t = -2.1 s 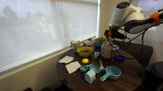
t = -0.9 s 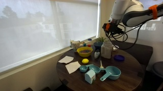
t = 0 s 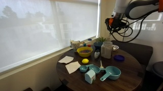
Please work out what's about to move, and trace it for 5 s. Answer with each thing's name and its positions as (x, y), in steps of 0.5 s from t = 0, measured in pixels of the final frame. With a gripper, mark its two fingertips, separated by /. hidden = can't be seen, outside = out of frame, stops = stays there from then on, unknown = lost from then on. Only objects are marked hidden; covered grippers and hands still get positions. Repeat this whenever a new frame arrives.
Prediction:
white plastic spoon: (109, 36) (113, 37) (119, 40) (123, 42) (124, 45) (126, 49) (125, 51) (124, 52) (122, 52) (121, 52) (119, 51)
gripper: (112, 34)/(110, 34) (114, 35)/(113, 35) (119, 38)/(118, 38) (123, 42)/(122, 41) (123, 42)/(122, 42) (125, 47)/(124, 47) (125, 49)/(123, 49) (123, 49)/(122, 49) (122, 48)/(121, 48) (120, 46)/(119, 46) (119, 47)/(118, 47)

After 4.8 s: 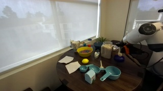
white plastic spoon: (120, 52) (119, 51) (118, 49) (118, 46) (119, 45) (119, 45) (122, 47) (125, 52) (128, 57) (129, 58) (129, 64)
gripper: (119, 47)/(118, 47) (119, 46)/(118, 46) (118, 44)/(117, 44) (118, 42)/(117, 42) (119, 41)/(117, 41) (120, 40)/(118, 40) (122, 42)/(120, 42) (126, 47)/(124, 47) (128, 53)/(127, 52) (129, 54)/(128, 53) (131, 60)/(129, 60)

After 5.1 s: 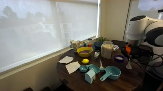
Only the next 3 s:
white plastic spoon: (129, 65) (126, 66) (124, 67) stops
gripper: (130, 61)/(129, 60) (127, 63)/(126, 63) (126, 65)/(123, 63) (129, 65)/(120, 62) (132, 60)/(120, 57) (137, 49)/(125, 49) (137, 38)/(128, 39)

